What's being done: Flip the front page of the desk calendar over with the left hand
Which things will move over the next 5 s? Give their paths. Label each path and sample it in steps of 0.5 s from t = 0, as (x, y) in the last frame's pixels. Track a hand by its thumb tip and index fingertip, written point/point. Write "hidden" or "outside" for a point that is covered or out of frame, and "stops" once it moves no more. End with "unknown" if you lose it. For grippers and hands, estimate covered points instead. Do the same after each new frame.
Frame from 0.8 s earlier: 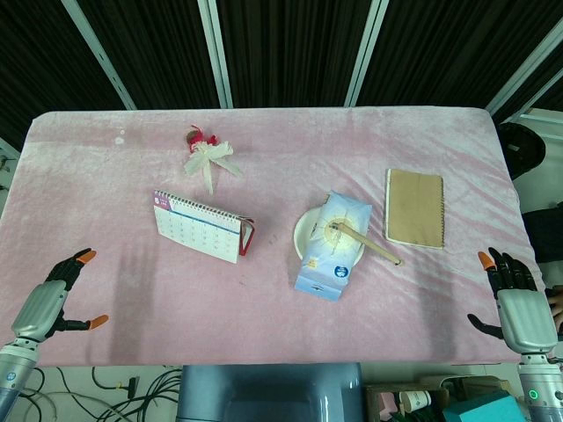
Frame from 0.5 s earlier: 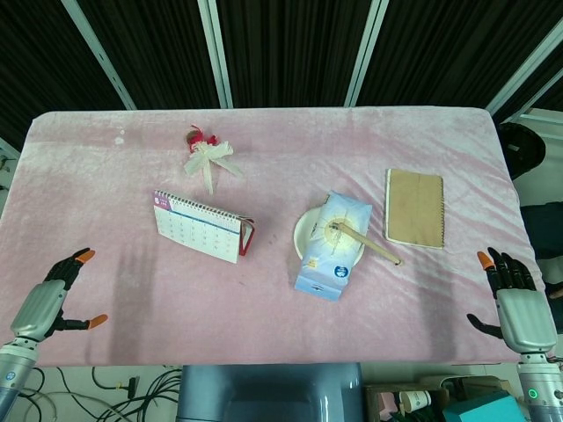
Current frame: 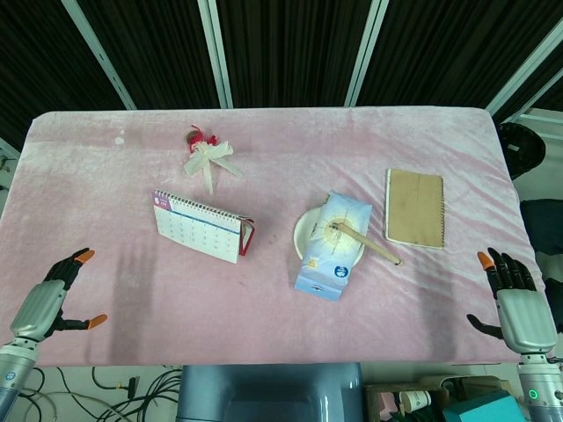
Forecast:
left robot hand: (106, 316)/(94, 251) (114, 300)/(99, 240) (125, 284)/(108, 230) (148, 275)/(133, 227) (161, 278)/(147, 231) (171, 280)/(158, 232) (176, 281)/(163, 233) (182, 282)/(168, 234) (192, 284)/(177, 236) (203, 287)/(186, 238) (214, 276)/(205, 227)

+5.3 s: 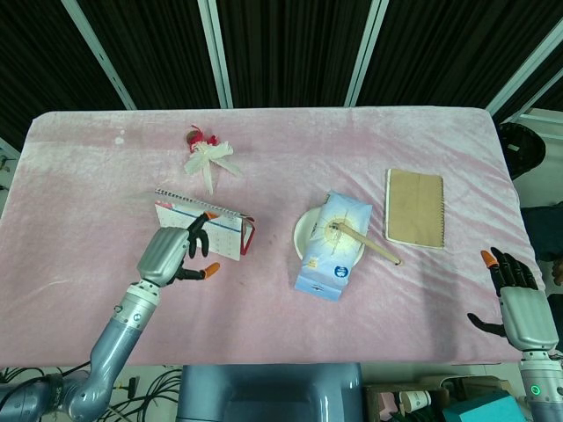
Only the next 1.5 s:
white spiral desk calendar: (203, 223) (207, 197) (208, 216) (210, 210)
red and cream ribbon doll: (208, 156) (208, 156) (206, 156) (184, 152)
left robot hand: (219, 265)/(218, 215) (217, 234)/(232, 175) (199, 235)/(212, 177) (197, 227)/(209, 168)

